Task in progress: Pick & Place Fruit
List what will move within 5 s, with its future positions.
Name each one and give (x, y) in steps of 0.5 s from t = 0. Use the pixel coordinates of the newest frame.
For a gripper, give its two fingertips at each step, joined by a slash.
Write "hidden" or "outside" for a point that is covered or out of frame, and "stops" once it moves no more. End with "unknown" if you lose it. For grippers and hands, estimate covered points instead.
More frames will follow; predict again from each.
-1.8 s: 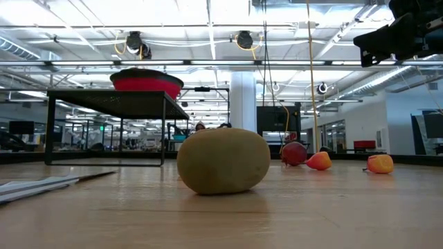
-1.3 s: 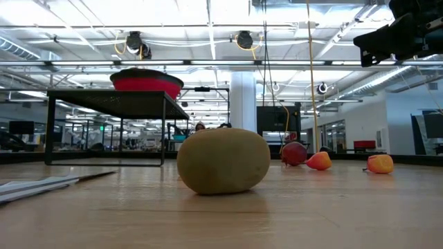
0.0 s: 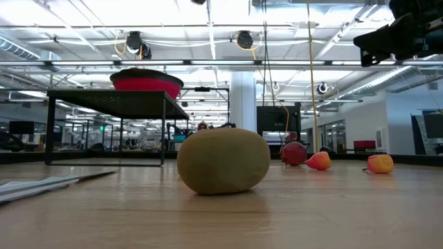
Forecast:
yellow-red pear: hidden (222, 5) (183, 14) (163, 35) (154, 44) (153, 59) (154, 71) hidden hidden hidden hidden
robot's left gripper: outside (225, 22)/outside (185, 28)/(199, 13) (166, 50)/(178, 40) (154, 53)/(166, 46) (150, 70)/(161, 66) (148, 87)/(159, 84) (146, 98)/(157, 96) (146, 102)/(158, 101) (143, 103)/(154, 102) (141, 103)/(156, 102)

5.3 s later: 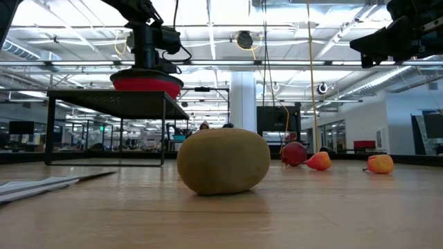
robot's left gripper: (141, 103)/(156, 101) (138, 84)/(153, 80) (137, 50)/(153, 41) (164, 13)/outside outside (191, 3)/outside (213, 27)/outside (222, 78)/(234, 58) (203, 129)/(211, 125) (197, 137)/(200, 141) (190, 163)/(192, 169)
robot's right gripper: (351, 45)/(351, 45) (351, 45)/(351, 45) (351, 45)/(351, 45) (351, 45)/(351, 45) (351, 45)/(351, 45) (351, 45)/(351, 45) (351, 46)/(351, 46) (352, 50)/(352, 50) (353, 54)/(353, 54) stops

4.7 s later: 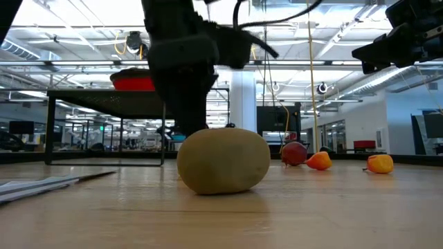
robot's left gripper: (199, 145)/(202, 150) (190, 168)/(191, 174) (193, 167)/(192, 174) (202, 167)/(203, 169) (197, 138)/(199, 137) (279, 14)/outside outside outside outside outside outside

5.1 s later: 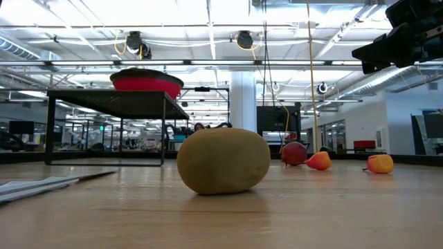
small orange pear: hidden hidden hidden hidden (179, 44) (165, 58) (159, 66) hidden hidden hidden hidden
robot's left gripper: outside outside outside (224, 30)/(231, 23) (185, 41)/(191, 39) (165, 62)/(170, 62) (158, 70)/(164, 68) (145, 78)/(151, 77) (143, 90)/(149, 89) (148, 98)/(153, 97) (148, 98)/(153, 98)
robot's right gripper: (353, 55)/(353, 55) (353, 55)/(353, 55) (353, 55)/(353, 55) (353, 55)/(353, 55) (353, 55)/(353, 55) (346, 60)/(346, 60) stops

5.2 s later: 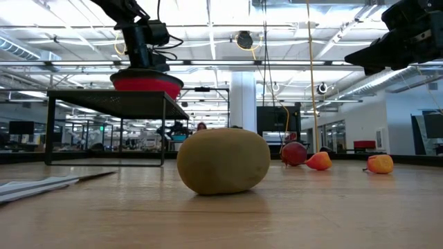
robot's left gripper: (148, 98)/(153, 98) (147, 98)/(155, 97) (154, 73)/(161, 71) (189, 36)/(192, 31) outside outside outside outside outside outside (246, 41)/(248, 39)
robot's right gripper: (346, 60)/(346, 60) (346, 60)/(346, 60) (346, 60)/(346, 60) (346, 60)/(346, 60) (346, 60)/(346, 60) (346, 60)/(346, 60) (346, 61)/(346, 61) (346, 62)/(346, 62) (348, 70)/(348, 70) stops

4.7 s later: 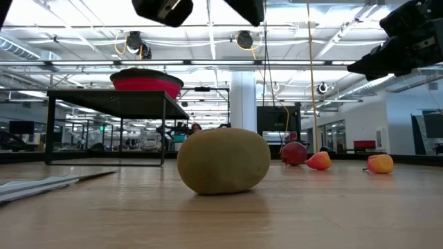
brown kiwi: (224, 161) (224, 161) (224, 161) (224, 161) (224, 161) (224, 161) (227, 131) (231, 101) (235, 71) (241, 0) hidden
robot's left gripper: (256, 21)/(256, 21) (243, 47)/(256, 38) (216, 68)/(270, 28) (201, 102)/(274, 51) (185, 132)/(253, 96) (192, 157)/(256, 131) (192, 176)/(250, 164) (206, 172)/(234, 166) (229, 85)/(254, 61) outside outside

